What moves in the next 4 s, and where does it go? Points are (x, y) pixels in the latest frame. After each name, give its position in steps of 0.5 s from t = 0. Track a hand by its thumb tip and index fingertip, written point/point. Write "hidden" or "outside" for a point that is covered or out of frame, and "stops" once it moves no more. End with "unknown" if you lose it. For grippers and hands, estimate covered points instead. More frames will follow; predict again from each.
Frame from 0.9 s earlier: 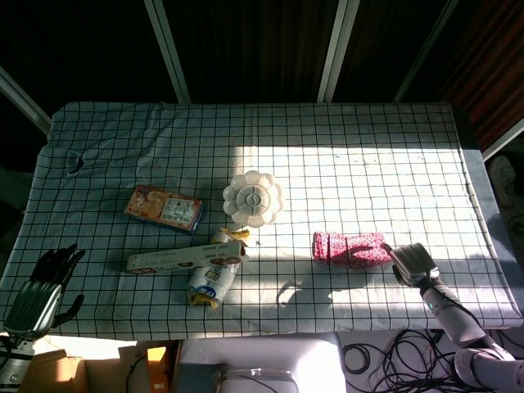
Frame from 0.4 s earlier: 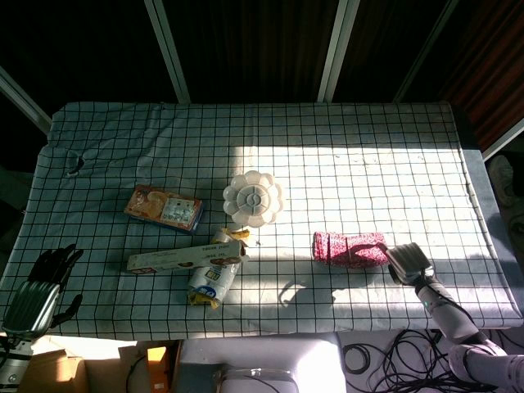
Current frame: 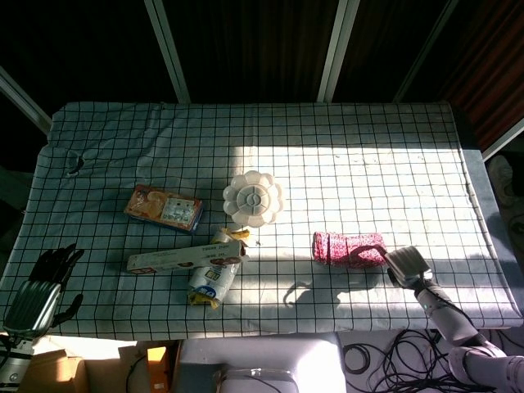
red patterned playing card: (374, 249) (391, 263) (401, 274) stops
red patterned playing card: (372, 250) (372, 250) (372, 250) (372, 250) (374, 247) (385, 240) (403, 231) stops
right hand: (389, 269)/(376, 246) (404, 284)/(389, 261) (413, 290)/(399, 268) (399, 275)/(387, 253) (392, 269)/(381, 248) (399, 263)/(389, 241) (418, 251)/(409, 226) (432, 264)/(427, 228) (441, 292)/(440, 248)

